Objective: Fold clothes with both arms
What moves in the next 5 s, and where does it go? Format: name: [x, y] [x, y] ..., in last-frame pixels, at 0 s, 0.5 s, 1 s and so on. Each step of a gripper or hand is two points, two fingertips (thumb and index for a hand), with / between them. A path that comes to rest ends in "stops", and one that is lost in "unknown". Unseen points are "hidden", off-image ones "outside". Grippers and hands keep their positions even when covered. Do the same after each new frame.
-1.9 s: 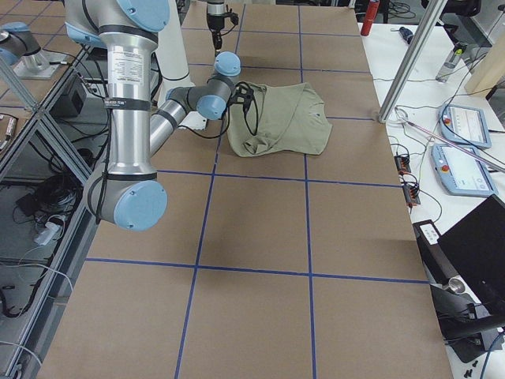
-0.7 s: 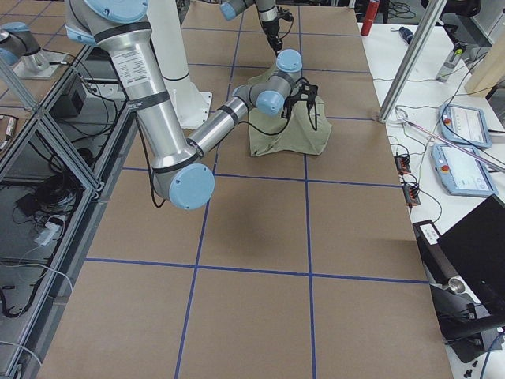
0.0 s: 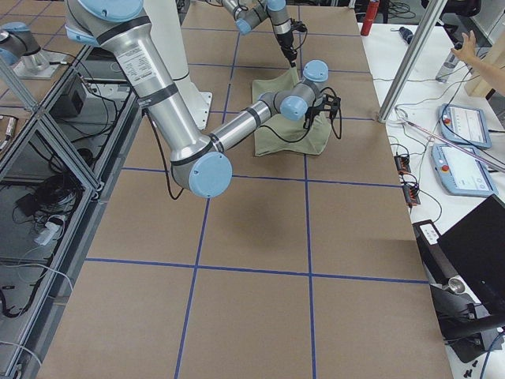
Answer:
human hand: [451, 50]/[462, 33] [474, 55]/[478, 44] [489, 58]/[488, 51] outside outside outside outside outside outside outside outside
robot's left gripper: [292, 67]/[293, 68] [298, 72]/[299, 72] [299, 75]/[300, 75] [301, 76]/[302, 76] [304, 73]/[305, 74] [306, 72]/[306, 72] [306, 73]/[306, 73] [305, 73]/[307, 74] [301, 69]/[310, 74] stops
robot's right gripper: [308, 127]/[308, 128] [312, 129]/[312, 130] [313, 130]/[313, 131] [316, 128]/[316, 129] [318, 128]/[318, 128] [319, 130]/[319, 130] [319, 129]/[318, 129] [318, 128]/[317, 132] [318, 121]/[314, 137] [291, 130]/[286, 146] [273, 139]/[268, 155]

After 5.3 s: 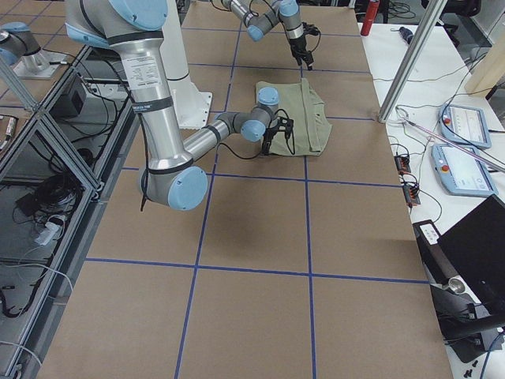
olive green shirt: [293, 118] [293, 118] [293, 118] [293, 118] [291, 120] [286, 123] [270, 131] [251, 139] [246, 140] [243, 141] [240, 141]
robot's left gripper: [301, 67]/[310, 71] [301, 66]/[310, 71] [301, 66]/[310, 70] [301, 66]/[310, 71] [301, 66]/[310, 70] [301, 65]/[310, 69] [301, 65]/[310, 69] [301, 65]/[310, 69] [299, 66]/[308, 70] [290, 71]/[297, 76] [259, 84]/[267, 88]
robot's right gripper: [271, 140]/[267, 155] [270, 140]/[266, 155] [269, 141]/[264, 156] [267, 142]/[262, 154] [264, 145]/[264, 147] [257, 147]/[257, 148] [230, 152]/[230, 153] [201, 147]/[201, 149] [192, 139]/[190, 144] [210, 127]/[202, 142] [239, 116]/[231, 134]

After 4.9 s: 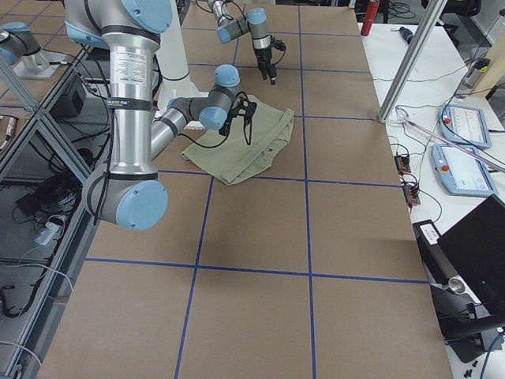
olive green shirt: [240, 141] [240, 141] [240, 141] [240, 141] [245, 138] [250, 134] [257, 131] [271, 127] [285, 122] [295, 119] [295, 119]
robot's left gripper: [265, 82]/[272, 86] [241, 95]/[249, 101] [241, 98]/[249, 104] [242, 99]/[249, 105] [245, 102]/[248, 104] [252, 100]/[253, 100] [276, 91]/[277, 92] [300, 90]/[300, 90] [322, 94]/[323, 94] [331, 95]/[334, 97] [332, 87]/[338, 93]
robot's right gripper: [235, 117]/[227, 134] [253, 113]/[246, 131] [256, 113]/[248, 131] [256, 114]/[249, 132] [257, 114]/[249, 132] [258, 114]/[250, 132] [261, 114]/[253, 132] [264, 115]/[256, 133] [266, 115]/[257, 133] stops

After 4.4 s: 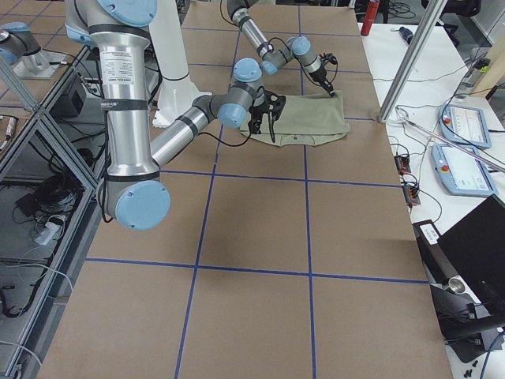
robot's left gripper: [331, 96]/[332, 97] [333, 89]/[339, 94] [317, 79]/[323, 84] [298, 63]/[302, 68] [284, 54]/[287, 58] [282, 54]/[285, 58] stops
robot's right gripper: [267, 114]/[259, 133] [268, 114]/[260, 132] [270, 118]/[264, 135] [273, 113]/[269, 128] [262, 116]/[261, 129] [254, 119]/[255, 129] [250, 123]/[252, 133] [249, 125]/[251, 134] [249, 125]/[251, 134] stops

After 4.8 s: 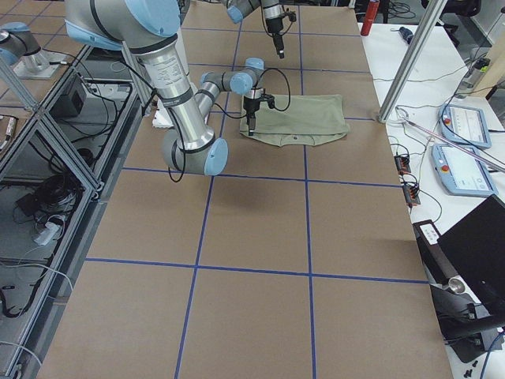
robot's right gripper: [248, 127]/[250, 136] [249, 133]/[251, 142] [249, 139]/[251, 149] [265, 126]/[269, 135] [271, 126]/[275, 135] [266, 128]/[270, 137] [265, 132]/[269, 140] [268, 136]/[272, 144] [272, 144]/[276, 153] [280, 136]/[285, 146] [291, 124]/[296, 135]

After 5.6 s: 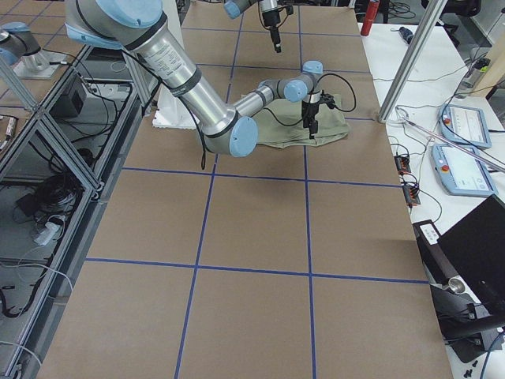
robot's right gripper: [305, 129]/[311, 139] [307, 134]/[313, 144] [312, 135]/[318, 145] [317, 140]/[324, 151] [323, 129]/[330, 139] [324, 127]/[332, 137] [326, 131]/[334, 141] [329, 133]/[337, 142] [335, 138]/[342, 147] [339, 141]/[347, 151] [338, 127]/[346, 138]

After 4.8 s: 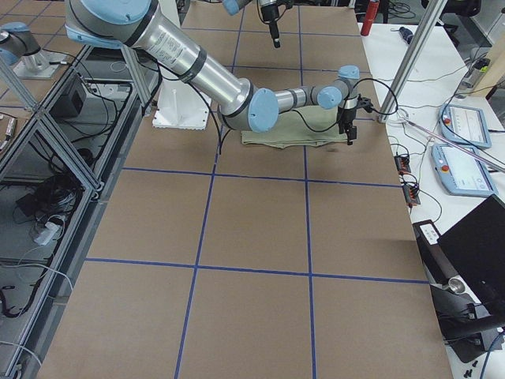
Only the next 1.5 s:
robot's left gripper: [277, 48]/[278, 50] [265, 59]/[267, 60] [249, 82]/[253, 87] [243, 92]/[248, 99]
robot's right gripper: [341, 134]/[349, 145] [328, 122]/[335, 134] [302, 122]/[308, 136] [291, 122]/[296, 137]

